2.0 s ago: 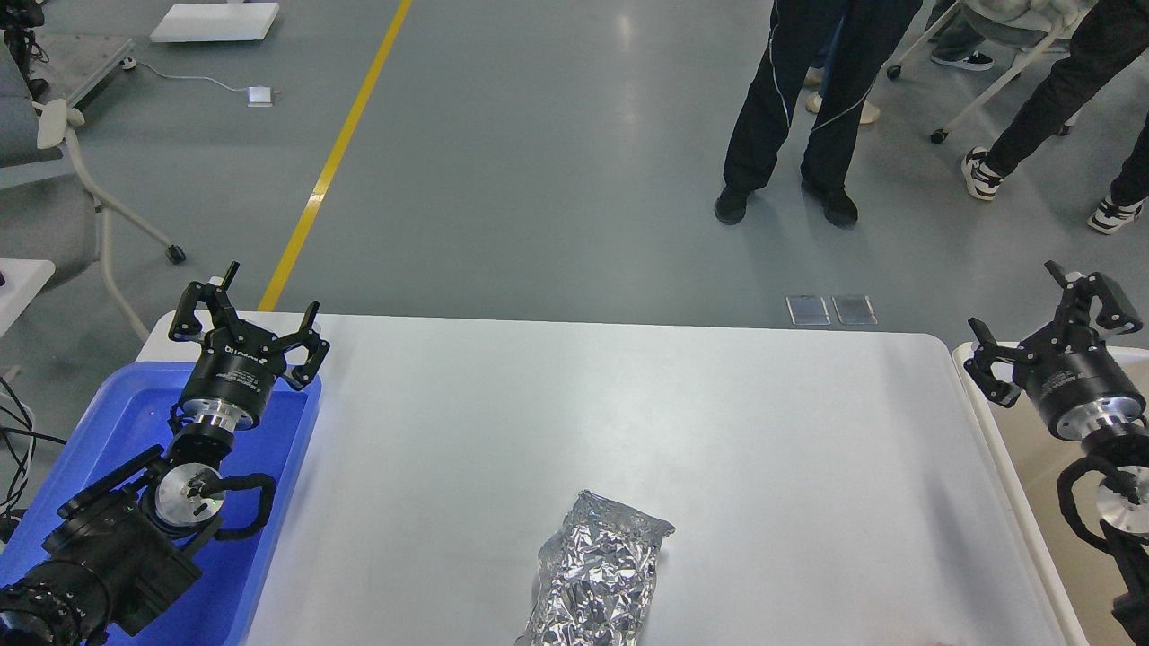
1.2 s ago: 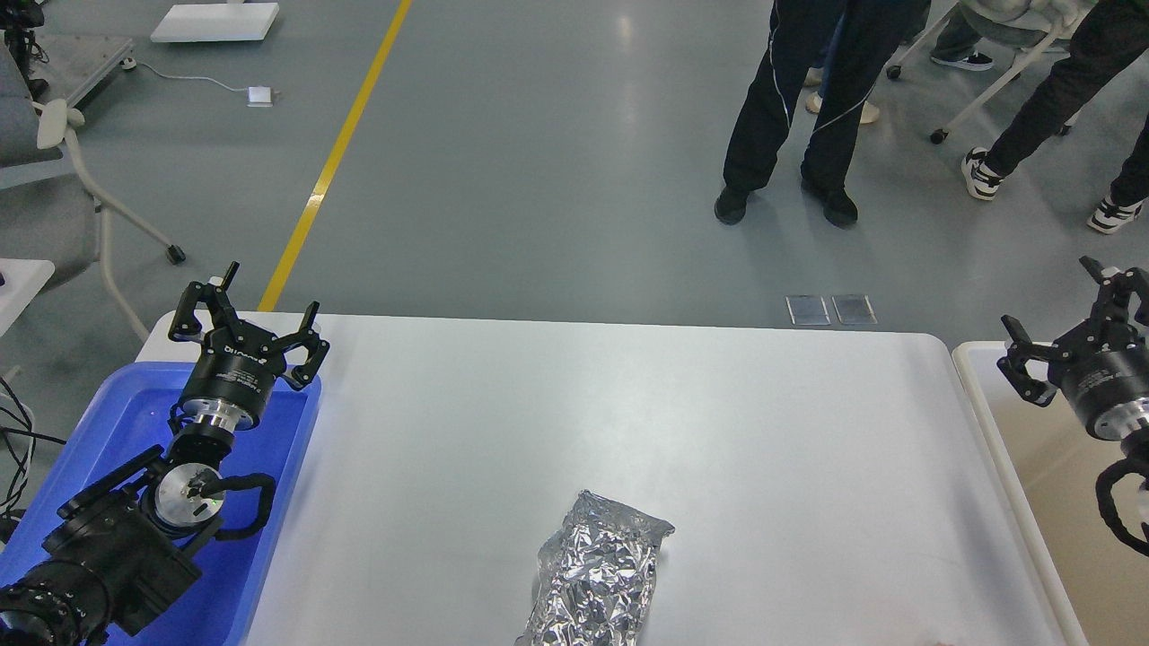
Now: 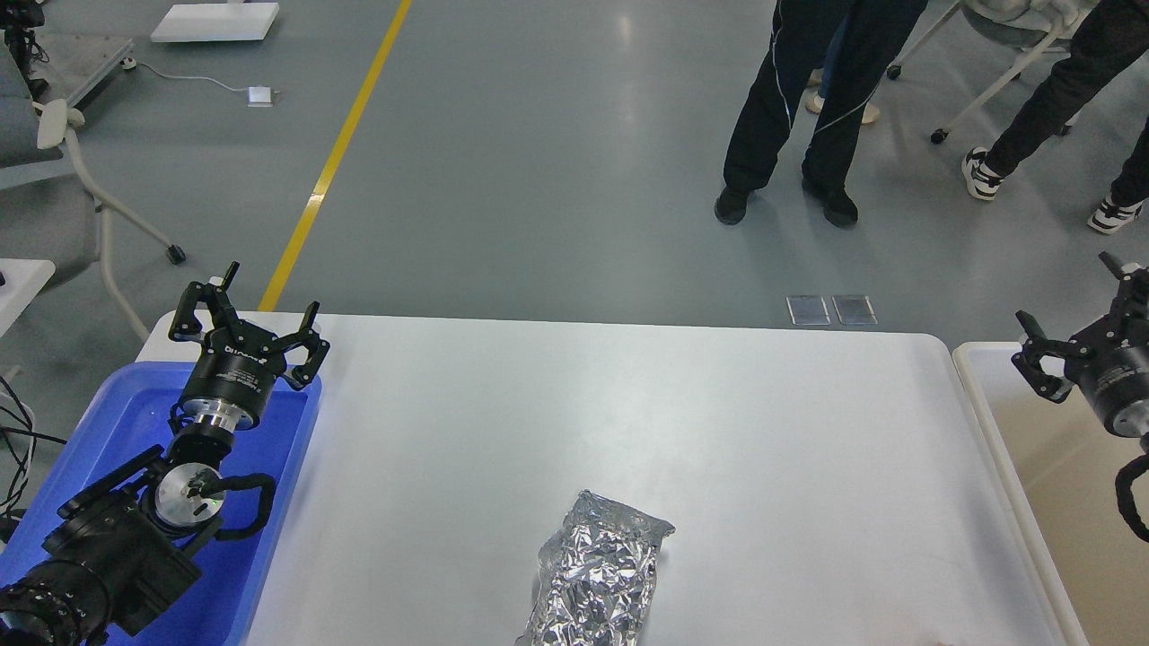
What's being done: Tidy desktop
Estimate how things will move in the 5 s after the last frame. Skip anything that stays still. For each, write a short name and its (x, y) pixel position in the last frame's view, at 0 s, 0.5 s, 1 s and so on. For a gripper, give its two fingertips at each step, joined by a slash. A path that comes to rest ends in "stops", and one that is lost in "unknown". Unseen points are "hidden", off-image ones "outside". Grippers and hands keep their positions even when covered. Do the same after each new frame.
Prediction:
robot's right gripper: (1125, 255)/(1042, 306) (1000, 233)/(978, 300) (849, 278)/(878, 324) (709, 362)/(762, 362) (612, 419)/(667, 400) (583, 480)/(637, 456) (609, 502)/(663, 480) (652, 545)/(705, 523) (622, 572)/(676, 558) (606, 590)/(660, 581) (604, 591)/(646, 579)

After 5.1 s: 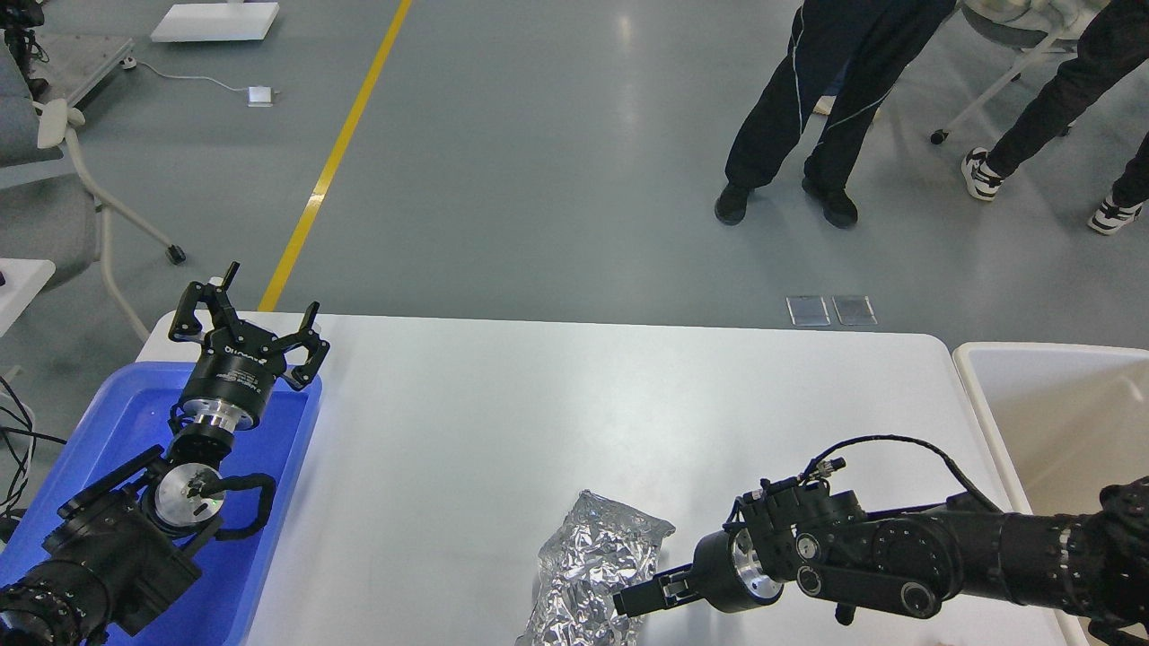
crumpled silver foil bag: (594, 580) (606, 562) (621, 538) (647, 474) (689, 356) (784, 281) (979, 260) (1122, 344) (1142, 432) (1111, 499) hidden
robot's right gripper: (613, 591)/(638, 583) (631, 592)/(631, 592) (636, 537)/(636, 537) (664, 437)/(664, 437) (695, 328)/(695, 328) (793, 262)/(793, 262) (1040, 249)/(1040, 249) outside outside outside outside

